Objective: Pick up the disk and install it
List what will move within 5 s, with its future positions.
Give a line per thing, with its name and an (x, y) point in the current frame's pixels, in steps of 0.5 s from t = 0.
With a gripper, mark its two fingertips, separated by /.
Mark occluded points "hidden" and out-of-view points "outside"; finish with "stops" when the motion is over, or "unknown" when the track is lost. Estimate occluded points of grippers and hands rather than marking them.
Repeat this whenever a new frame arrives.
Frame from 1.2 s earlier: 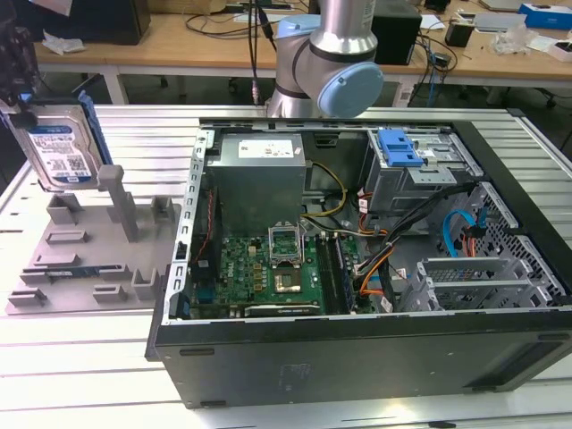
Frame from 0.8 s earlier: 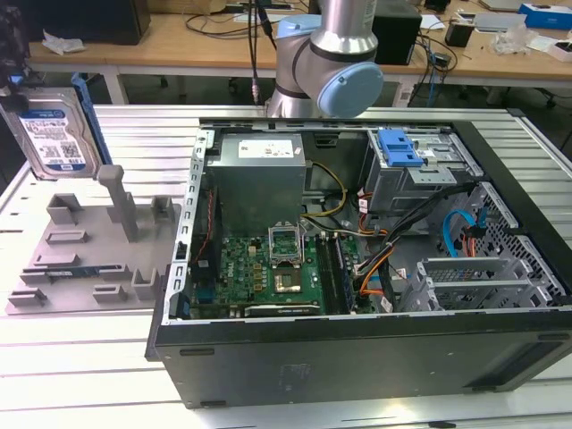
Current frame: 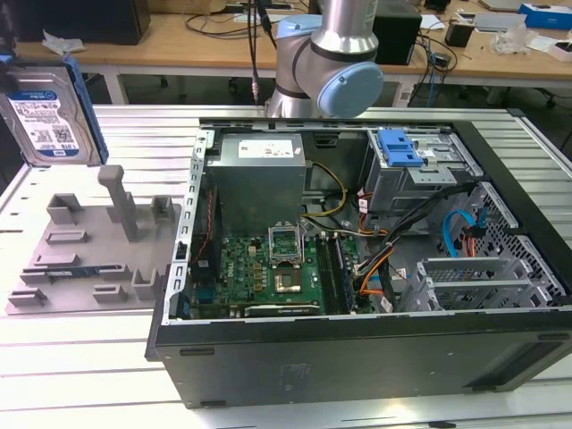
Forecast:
hard drive in blue caddy: (49, 113) (44, 101) (38, 90) (33, 78) (28, 67) (25, 63) (23, 59) (21, 56) (26, 58) (33, 60) (53, 63)
gripper: (26, 84)/(18, 94) (20, 70)/(11, 80) (13, 57)/(4, 66) (8, 46)/outside (2, 33)/outside outside outside outside outside (8, 23)/outside (25, 26)/(15, 35)

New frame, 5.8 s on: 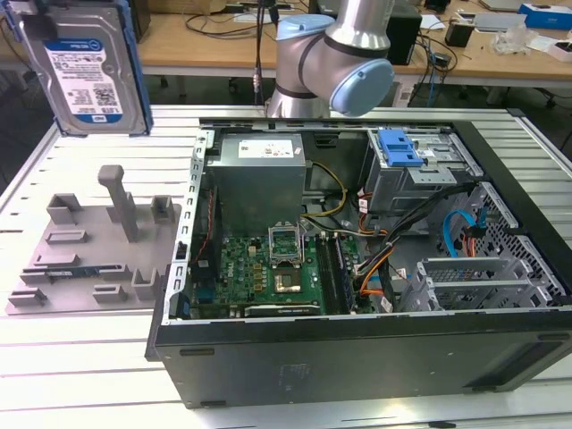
hard drive in blue caddy: (84, 69) (114, 73) (140, 77) (166, 82) (188, 87) (223, 95) (259, 103) (290, 111) (323, 120) (358, 129) (396, 139)
gripper: (69, 32)/(61, 41) (105, 37)/(99, 46) (131, 40)/(126, 49) (151, 43)/(147, 53) (175, 48)/(172, 58) (212, 56)/(211, 67) (239, 61)/(240, 73) (273, 69)/(276, 81) (305, 76)/(310, 89) (343, 84)/(350, 97) (382, 92)/(392, 107)

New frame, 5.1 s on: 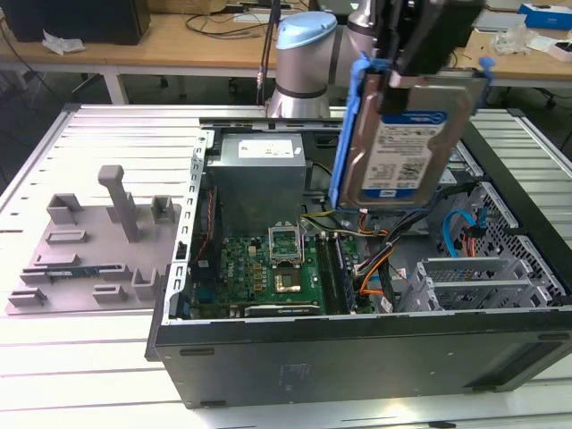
hard drive in blue caddy: (403, 141) (412, 143) (420, 145) (429, 148) (436, 149) (437, 150) (438, 151) (438, 151) (439, 152) (441, 155) (445, 161)
gripper: (389, 93)/(398, 108) (415, 99)/(426, 114) (416, 99)/(427, 115) (417, 99)/(428, 115) (418, 100)/(430, 115) (419, 100)/(431, 115) (420, 100)/(432, 116) (418, 100)/(430, 116) (420, 103)/(432, 119) (421, 104)/(432, 120) (425, 110)/(437, 127)

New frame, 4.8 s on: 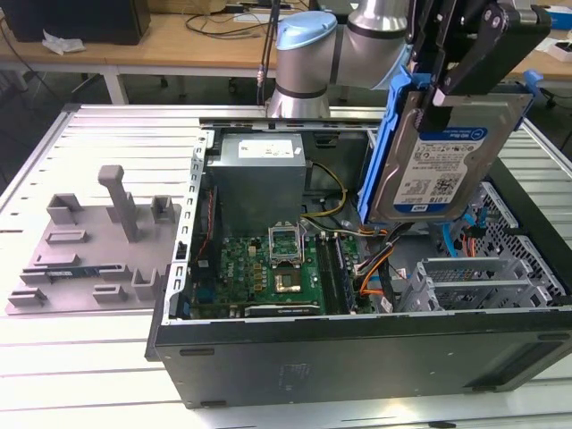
hard drive in blue caddy: (442, 156) (451, 169) (463, 173) (477, 175) (492, 177) (505, 179) (521, 181) (526, 182) (528, 183) stops
gripper: (422, 106)/(434, 123) (430, 115)/(442, 133) (442, 120)/(456, 139) (454, 121)/(468, 140) (468, 123)/(483, 142) (484, 125)/(499, 143) (501, 126)/(518, 145) (510, 126)/(527, 145) stops

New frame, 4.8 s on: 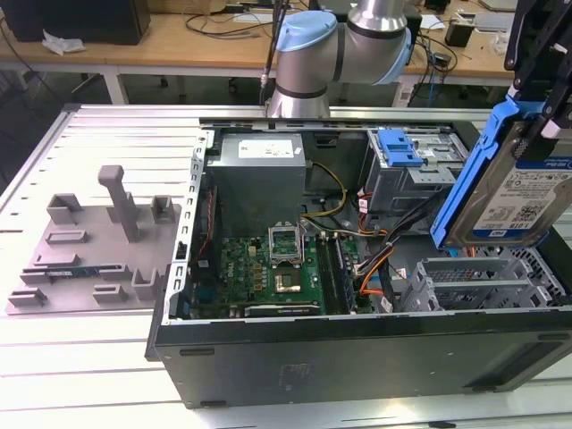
hard drive in blue caddy: (530, 185) (529, 187) (528, 189) (527, 191) (526, 193) (525, 196) (524, 198) (523, 200) (523, 202) stops
gripper: (511, 129)/(528, 148) (511, 131)/(527, 150) (509, 134)/(526, 153) (508, 137)/(525, 156) (507, 140)/(524, 159) (506, 142)/(523, 161) (505, 144)/(522, 163) (504, 146)/(521, 165) (504, 148)/(521, 167) (503, 150)/(520, 169) (504, 153)/(520, 172)

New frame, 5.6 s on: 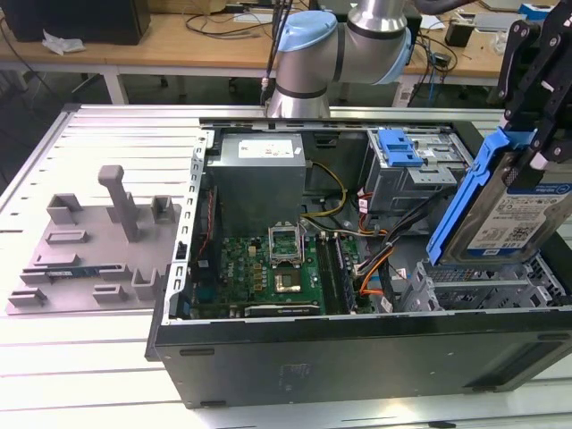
hard drive in blue caddy: (521, 208) (521, 210) (520, 211) (520, 213) (519, 214) (518, 217) (516, 221) (514, 224) (511, 227) (509, 230) (507, 234)
gripper: (504, 155)/(519, 174) (503, 156)/(518, 175) (502, 157)/(518, 177) (502, 159)/(517, 178) (503, 161)/(518, 180) (501, 164)/(516, 184) (499, 168)/(514, 188) (498, 171)/(513, 191) (497, 174)/(511, 194) (496, 178)/(510, 198) (493, 182)/(507, 202)

